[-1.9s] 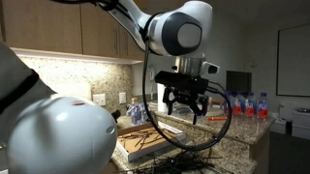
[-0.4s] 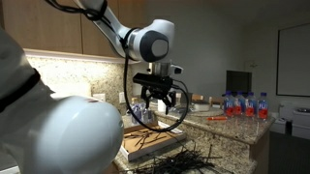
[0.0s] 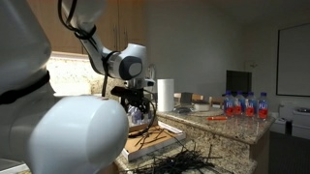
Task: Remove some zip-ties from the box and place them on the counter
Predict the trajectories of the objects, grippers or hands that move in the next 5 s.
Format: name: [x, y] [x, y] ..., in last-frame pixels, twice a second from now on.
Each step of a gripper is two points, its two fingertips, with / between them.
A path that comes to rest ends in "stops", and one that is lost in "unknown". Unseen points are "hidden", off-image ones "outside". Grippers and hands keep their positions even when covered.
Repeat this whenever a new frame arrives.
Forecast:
gripper: [142, 119]/[128, 114] [137, 122]/[123, 118] [136, 125]/[122, 120] [140, 127]/[126, 124] [152, 129]/[139, 127] [130, 131]/[118, 127] [145, 125]/[134, 121] [145, 125]/[135, 121] [148, 133]/[139, 129] [150, 139]/[141, 134] [150, 145]/[141, 139]

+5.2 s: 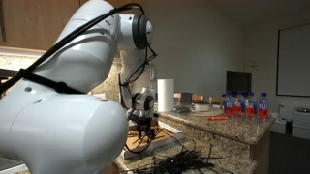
shallow white cardboard box: [143, 137] [141, 136] stops
bunch of black zip-ties: [142, 135] [139, 134] stops
gripper: [148, 144]/[140, 139] [145, 139]/[137, 134] [145, 139]/[137, 134] [142, 139]/[134, 133] [140, 138]/[132, 133] [140, 138]/[132, 133] [139, 136]/[131, 131] [138, 136]/[130, 130] [137, 135]/[129, 129] [137, 134]/[129, 129] [142, 136]/[132, 132]

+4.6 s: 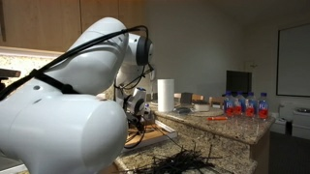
shallow white cardboard box: [138, 134] [140, 135] [143, 136] stops
bunch of black zip-ties: [137, 132] [139, 132] [142, 132] stops
gripper: [138, 134]/[129, 129] [143, 136]/[133, 133] [131, 124]/[120, 125] [143, 118]/[133, 121] [147, 123]/[138, 123] [146, 129]/[140, 126] [148, 128]/[142, 125] [158, 130]/[153, 127] [143, 134]/[138, 129] [139, 134]/[133, 128] [139, 132]/[134, 127]

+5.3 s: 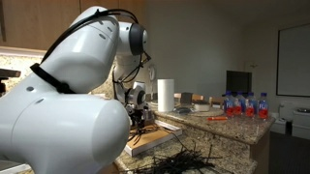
bunch of black zip-ties: [144, 131] [144, 131] [145, 130] [145, 130] [145, 130] [145, 129] [145, 128] [147, 124] [152, 117] [161, 113] [169, 111]
gripper: [139, 132]/[134, 127] [142, 132]/[135, 127] [144, 136]/[137, 131] [145, 134]/[137, 131] [144, 133]/[140, 132] [143, 133]/[143, 133] [143, 133]/[143, 133] [145, 124]/[145, 124] [151, 117]/[150, 116] [164, 112]/[164, 112] [176, 108]/[175, 108]

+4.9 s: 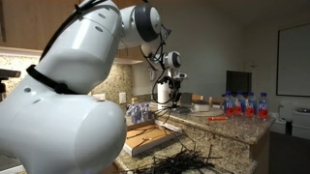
bunch of black zip-ties: [168, 110] [172, 116] [176, 123] [183, 140] [178, 156] stops
gripper: [175, 108]/[174, 108] [181, 109]/[180, 109] [180, 123]/[180, 123] [189, 135]/[189, 135] [189, 137]/[187, 134] [184, 129]/[180, 124] [158, 123]/[156, 117] [149, 135]/[149, 129] [155, 140]/[155, 133] [164, 138]/[163, 134] [166, 134]/[166, 133]

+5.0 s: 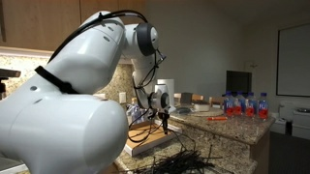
thin black zip-ties: [173, 134] [173, 128] [172, 121] [175, 126] [183, 133] [182, 152] [182, 155] stops
gripper: [166, 134]/[166, 133] [169, 127]/[169, 126] [169, 119]/[169, 119] [169, 122]/[170, 122] [179, 127]/[179, 127] [179, 131]/[181, 127] [168, 119]/[170, 112] [157, 130]/[159, 123] [159, 138]/[160, 130] [162, 135]/[162, 129] [152, 132]/[150, 125]

